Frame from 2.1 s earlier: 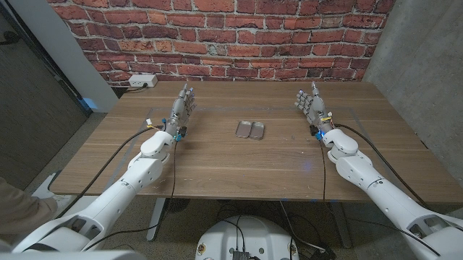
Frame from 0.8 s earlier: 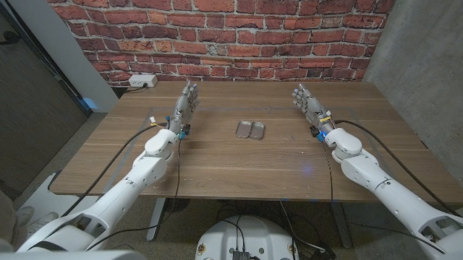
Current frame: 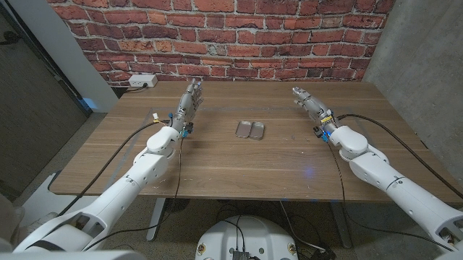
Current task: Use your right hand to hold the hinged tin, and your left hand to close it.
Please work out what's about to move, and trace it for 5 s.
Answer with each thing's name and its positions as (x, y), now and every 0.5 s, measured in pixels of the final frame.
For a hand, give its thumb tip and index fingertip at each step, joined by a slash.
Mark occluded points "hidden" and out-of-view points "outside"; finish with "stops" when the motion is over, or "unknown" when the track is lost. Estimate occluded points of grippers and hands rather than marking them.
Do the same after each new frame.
left robot hand: (194, 79)/(201, 81) (196, 79)/(202, 81) (197, 79)/(203, 83) (198, 81)/(203, 86) (198, 80)/(204, 85) (201, 79)/(207, 84) (201, 79)/(208, 84) stops
right robot hand: (293, 89)/(295, 88) (284, 91)/(289, 86) (276, 95)/(284, 85) (270, 99)/(279, 86) (266, 103)/(274, 87) (262, 110)/(269, 91) (257, 116)/(263, 96) (253, 121)/(260, 100) (251, 124)/(260, 102) (252, 125)/(260, 104) (251, 128)/(258, 106)

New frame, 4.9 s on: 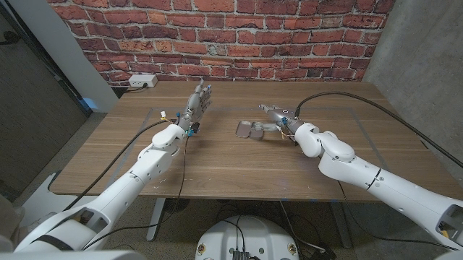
right robot hand: (252, 127)/(259, 105) (250, 131)/(256, 109) (250, 134)/(254, 110) (252, 136)/(254, 112) (252, 139)/(255, 114) stops

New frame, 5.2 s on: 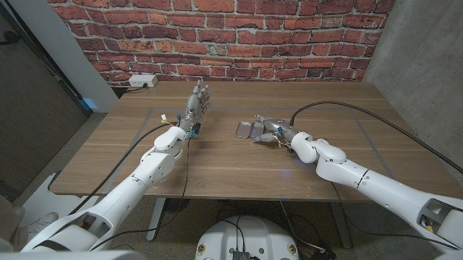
hinged metal tin: (250, 131) (252, 130) (256, 125) (257, 117) (258, 108) (257, 99) (257, 91) (256, 89) (254, 93) (254, 96) (255, 97)
left robot hand: (199, 79)/(208, 86) (199, 79)/(208, 85) (199, 79)/(208, 85) (200, 79)/(208, 85) (201, 79)/(210, 84) (206, 79)/(218, 86) (216, 81)/(228, 88) (223, 82)/(236, 90) (225, 81)/(239, 90) stops
right robot hand: (252, 141)/(255, 116) (253, 140)/(256, 115) (257, 134)/(260, 108) (257, 126)/(262, 100) (258, 117)/(264, 90) (259, 109)/(263, 82) (260, 101)/(263, 73) (258, 99)/(260, 69) (256, 103)/(257, 73) (258, 106)/(257, 76) (260, 108)/(258, 77)

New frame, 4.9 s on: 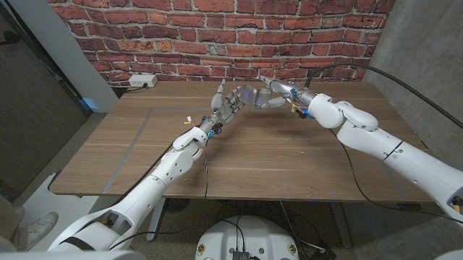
left robot hand: (224, 79)/(239, 87) (224, 77)/(239, 86) (224, 76)/(240, 82) (225, 75)/(242, 81) (226, 73)/(243, 80) (226, 73)/(245, 80) (225, 72)/(242, 79) (219, 70)/(237, 76) (215, 67)/(231, 73) (215, 66)/(230, 73) (218, 64)/(235, 75)
right robot hand: (260, 108)/(258, 77) (260, 108)/(258, 77) (258, 108)/(257, 77) (257, 108)/(255, 78) (255, 107)/(251, 76) (252, 107)/(247, 77) (255, 107)/(251, 77) (261, 108)/(259, 79) (260, 111)/(258, 82) (256, 113)/(254, 84) (247, 113)/(247, 85)

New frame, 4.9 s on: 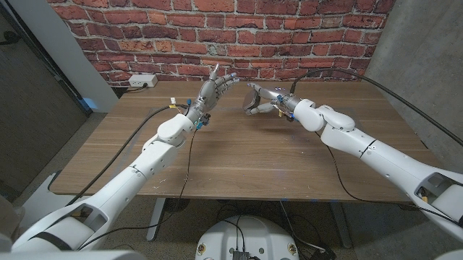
hinged metal tin: (252, 100) (246, 102) (242, 105) (241, 109) (239, 112) (237, 118) (234, 121) (234, 125) stops
left robot hand: (218, 64)/(235, 74) (219, 64)/(235, 75) (220, 68)/(234, 79) (218, 69)/(231, 80) (216, 70)/(228, 81) (218, 72)/(228, 82) (220, 71)/(229, 81) (221, 74)/(230, 84) (222, 75)/(231, 85) (226, 80)/(232, 90) (231, 84)/(234, 94)
right robot hand: (248, 113)/(248, 84) (242, 114)/(244, 87) (238, 118)/(241, 90) (236, 121)/(240, 93) (234, 124)/(238, 97) (232, 130)/(235, 103) (230, 133)/(232, 105) (231, 138)/(232, 110) (231, 140)/(233, 115) (235, 133)/(240, 110) (239, 126)/(246, 105)

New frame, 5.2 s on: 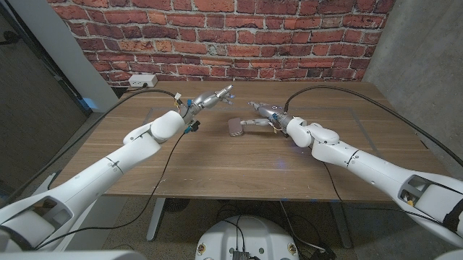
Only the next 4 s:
left robot hand: (232, 86)/(234, 96) (237, 90)/(235, 102) (242, 96)/(236, 109) (245, 104)/(237, 114) (246, 109)/(237, 118) (247, 112)/(237, 120) (247, 115)/(238, 121) (249, 117)/(239, 122) (251, 119)/(240, 124)
right robot hand: (240, 123)/(249, 103) (251, 110)/(256, 95) (261, 99)/(263, 88) (264, 92)/(266, 81) (265, 87)/(267, 77) (264, 87)/(267, 77) (264, 86)/(268, 75) (264, 85)/(268, 73) (263, 83)/(268, 71)

